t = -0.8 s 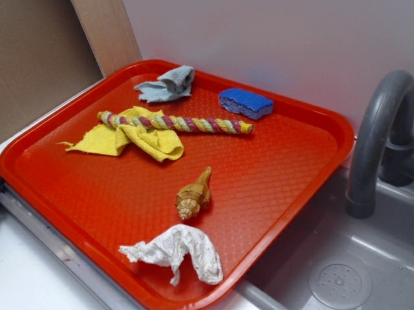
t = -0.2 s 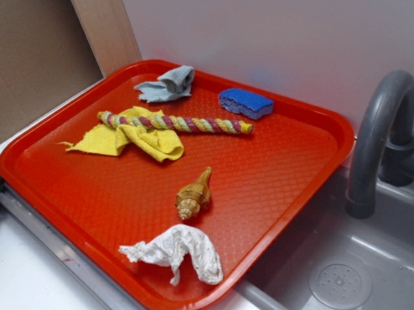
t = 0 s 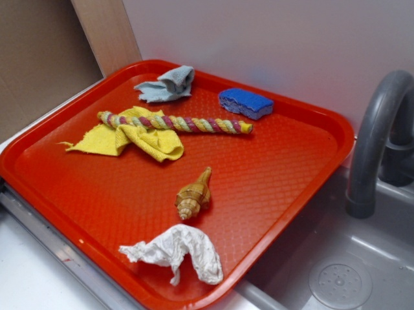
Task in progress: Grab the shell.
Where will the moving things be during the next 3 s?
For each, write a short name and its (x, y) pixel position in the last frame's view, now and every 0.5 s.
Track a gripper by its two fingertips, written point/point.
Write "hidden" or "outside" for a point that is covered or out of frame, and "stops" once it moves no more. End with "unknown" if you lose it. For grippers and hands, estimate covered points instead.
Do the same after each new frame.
robot's right gripper: outside (5, 18)/(29, 22) (65, 56)/(103, 58) (120, 123)/(169, 127) (153, 172)/(203, 182) (173, 194)/(221, 203) (190, 197)/(228, 208)

